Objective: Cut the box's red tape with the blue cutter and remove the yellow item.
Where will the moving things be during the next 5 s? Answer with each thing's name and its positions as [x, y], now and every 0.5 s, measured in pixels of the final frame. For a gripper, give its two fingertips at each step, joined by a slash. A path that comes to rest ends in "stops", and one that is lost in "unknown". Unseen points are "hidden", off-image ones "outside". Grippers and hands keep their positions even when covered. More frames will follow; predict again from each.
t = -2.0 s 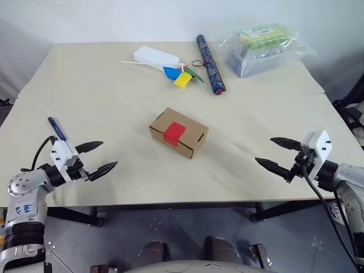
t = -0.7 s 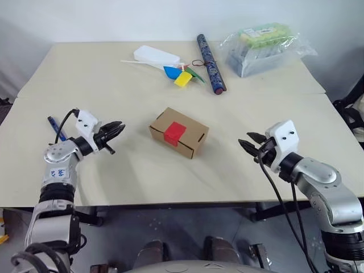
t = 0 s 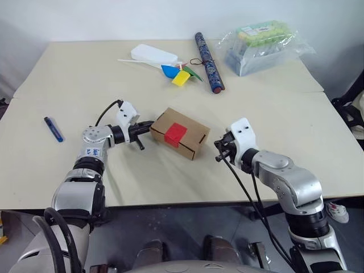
cardboard box with red tape: [180, 133] [184, 132] [187, 136] [189, 137] [193, 137] [194, 138] [194, 138] [195, 137] [198, 137] [199, 139] [200, 141]
left gripper: [154, 122]/[155, 124] [158, 136]/[158, 138] [163, 152]/[163, 154] [156, 144]/[156, 146] [160, 134]/[160, 136] [176, 145]/[177, 147] [190, 154]/[191, 157] [175, 140]/[176, 142] [164, 123]/[165, 125] [170, 126]/[170, 129] [173, 128]/[173, 131]
right gripper: [216, 142]/[214, 143] [213, 125]/[212, 126] [210, 108]/[209, 110] [222, 109]/[221, 111] [230, 124]/[229, 126] [214, 120]/[213, 122] [200, 114]/[199, 116] [221, 108]/[220, 110] [230, 136]/[229, 139] [224, 145]/[223, 147] [222, 149]/[221, 152]

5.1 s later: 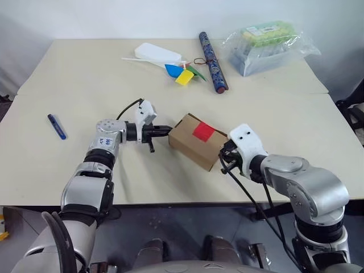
blue cutter: [56, 127] [56, 127] [56, 127] [57, 127] [58, 126] hidden hidden hidden [48, 132] [62, 130] [62, 131]
left gripper: [173, 128]/[173, 131] [152, 121]/[158, 127] [124, 111]/[139, 121] [79, 103]/[104, 111] [38, 115]/[62, 113] [48, 129]/[70, 124] [45, 130]/[66, 126] [40, 132]/[55, 130] [38, 134]/[50, 134] [52, 137]/[64, 138] [52, 136]/[68, 139]
right gripper: [222, 150]/[221, 152] [236, 138]/[230, 146] [250, 124]/[239, 138] [251, 105]/[238, 126] [234, 94]/[227, 119] [233, 99]/[227, 125] [236, 98]/[229, 125] [239, 95]/[232, 122] stops

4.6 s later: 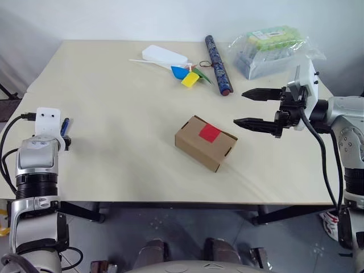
cardboard box with red tape: [205, 143] [204, 143] [202, 143] [197, 143] [196, 143] [192, 144] [189, 144] [192, 145] [197, 145] [200, 145] [202, 145]
blue cutter: [63, 130] [62, 131] [59, 133] [53, 137] [52, 138] [48, 143] [48, 145] [65, 147] [98, 157] [136, 172] [159, 181]
left gripper: [52, 136]/[67, 138] [51, 136]/[68, 139] [49, 138]/[68, 141] [42, 142]/[63, 145] [39, 143]/[61, 147] [37, 147]/[56, 151] [40, 151]/[52, 154] [59, 156]/[65, 158] [90, 163]/[94, 167] [126, 172]/[128, 177] [148, 178]/[149, 183]
right gripper: [241, 94]/[233, 121] [241, 95]/[233, 121] [242, 95]/[233, 121] [241, 95]/[233, 121] [234, 94]/[228, 120] [231, 88]/[226, 116] [230, 84]/[225, 113] [232, 83]/[227, 113] [236, 94]/[230, 125] [241, 113]/[235, 145] [237, 137]/[230, 172]

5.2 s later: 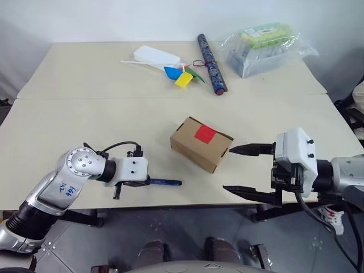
left gripper: [149, 179]/[150, 183] [146, 184]/[146, 189] stops
right gripper: [229, 150]/[222, 187] [226, 165]/[221, 196] [195, 183]/[195, 186] [184, 185]/[184, 188] [174, 187]/[173, 190] [170, 187]/[169, 190] [171, 187]/[171, 190] [172, 187]/[172, 190] [162, 186]/[162, 189] [153, 185]/[153, 189] [158, 180]/[158, 183]

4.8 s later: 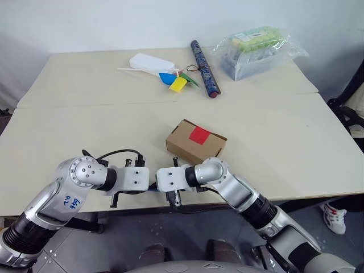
blue cutter: [158, 189] [158, 183] [151, 163] [141, 126] [154, 105] [168, 98] [170, 100] [171, 98] [173, 90] [191, 89] [220, 95]
left gripper: [147, 186]/[147, 191] [148, 181]/[149, 186] [141, 164]/[142, 168] [132, 129]/[134, 135] [143, 107]/[146, 113] [158, 98]/[160, 104] [160, 100]/[163, 106] [160, 98]/[164, 105] [138, 91]/[151, 108] [136, 98]/[150, 114] [159, 114]/[163, 120]
right gripper: [149, 185]/[149, 189] [171, 172]/[171, 175] [199, 142]/[197, 150] [216, 102]/[205, 118] [200, 89]/[191, 100] [177, 91]/[175, 95] [172, 94]/[170, 97] [176, 94]/[175, 97] [183, 84]/[182, 87] [206, 83]/[205, 87] [237, 90]/[236, 95]

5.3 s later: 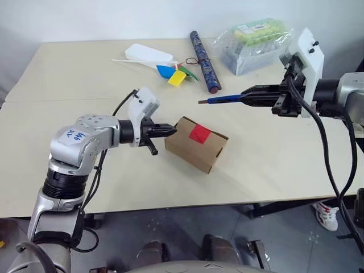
blue cutter: [224, 100] [216, 110] [209, 111] [210, 110] [209, 115] [209, 110] [212, 117] [216, 122] [218, 123] [224, 125] [233, 126]
left gripper: [175, 128]/[177, 131] [179, 136]/[180, 138] stops
right gripper: [241, 94]/[239, 100] [229, 105]/[228, 110] [221, 107]/[220, 111] [221, 106]/[220, 111] [221, 110]/[220, 115] [221, 106]/[220, 111] [224, 113]/[223, 117] [226, 117]/[225, 122] [228, 118]/[227, 122] [235, 119]/[234, 124] [246, 118]/[245, 123]

